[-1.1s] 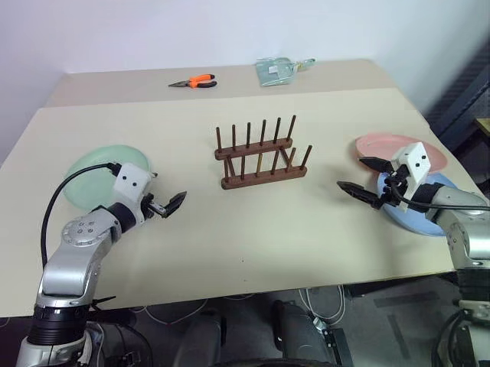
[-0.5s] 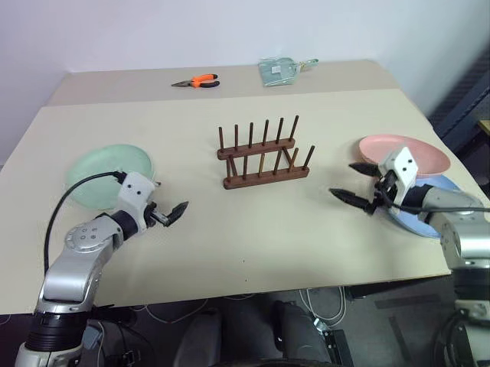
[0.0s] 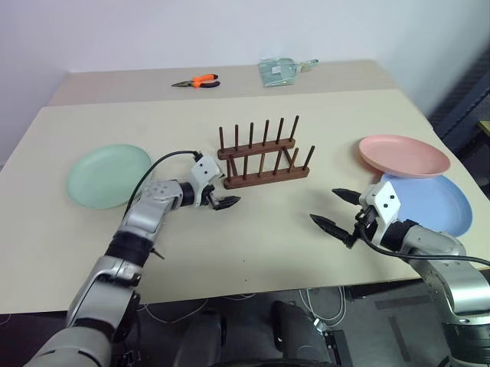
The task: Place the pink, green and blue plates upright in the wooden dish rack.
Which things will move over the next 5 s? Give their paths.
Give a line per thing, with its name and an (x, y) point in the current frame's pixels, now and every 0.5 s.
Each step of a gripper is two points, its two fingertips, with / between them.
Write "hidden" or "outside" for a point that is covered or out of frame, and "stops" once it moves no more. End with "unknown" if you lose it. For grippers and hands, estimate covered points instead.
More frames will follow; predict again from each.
wooden dish rack: (265, 158) (274, 161) (280, 191) (286, 191) (281, 175) (279, 166) stops
pink plate: (404, 156) (404, 156) (404, 156) (404, 156) (404, 156) (399, 136) (387, 85) (356, 73) (335, 122) (324, 137) (324, 137)
green plate: (112, 177) (112, 177) (112, 177) (112, 177) (112, 177) (112, 177) (112, 177) (112, 177) (112, 177) (113, 176) (123, 163)
left gripper: (225, 175)/(241, 198) (245, 182)/(252, 195) (240, 196)/(243, 229) (237, 231)/(243, 244) (241, 210)/(247, 221) (242, 203)/(249, 213) (250, 205)/(258, 216) (257, 205)/(264, 217) (237, 192)/(249, 204) (150, 154)/(177, 163) (94, 173)/(98, 180)
right gripper: (309, 215)/(332, 190) (309, 213)/(334, 188) (335, 229)/(353, 207) (317, 224)/(320, 221) (345, 197)/(356, 182) (368, 165)/(382, 145) (369, 120)/(377, 111) (351, 106)/(356, 104) (339, 124)/(352, 117) (343, 90)/(382, 58) (270, 142)/(292, 94)

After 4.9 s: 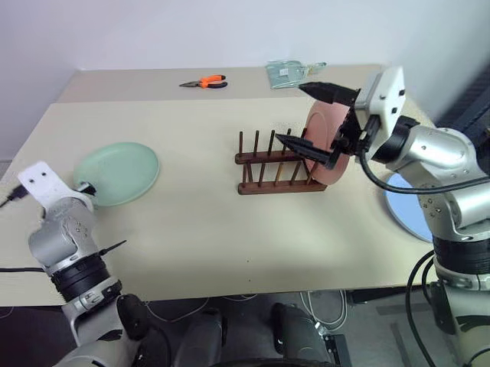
green plate: (116, 174) (151, 119) (222, 93) (248, 80) (262, 81) (277, 117) (286, 138) stops
blue plate: (427, 203) (427, 203) (427, 203) (427, 203) (427, 203) (427, 203) (427, 203) (428, 202) (424, 151) (334, 41) (234, 86)
left gripper: (89, 185)/(93, 192) (112, 126)/(117, 134) (176, 90)/(179, 98) (110, 63)/(138, 56) (123, 115)/(156, 120) (192, 171)/(215, 188) (239, 206)/(256, 230) (258, 211)/(272, 237) (256, 209)/(270, 236) (235, 199)/(251, 224) (207, 188)/(224, 209)
right gripper: (274, 135)/(298, 86) (256, 173)/(268, 124) (249, 159)/(252, 132) (247, 136)/(250, 127) (258, 110)/(273, 103) (275, 104)/(292, 97) (324, 78)/(348, 56) (382, 196)/(410, 179) (392, 155)/(404, 147) (324, 29)/(337, 24) (239, 50)/(246, 42)

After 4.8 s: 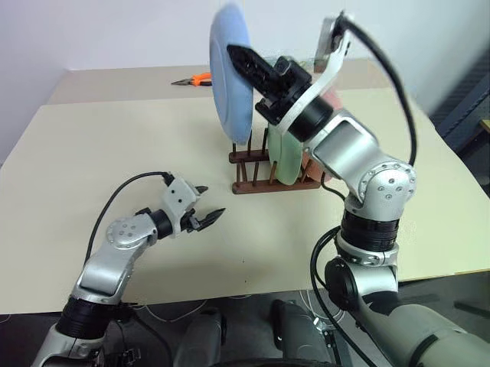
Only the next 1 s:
blue plate: (231, 74) (239, 104) (247, 135)
right gripper: (227, 49)/(228, 44) (258, 52)/(273, 38) (290, 56)/(318, 32)

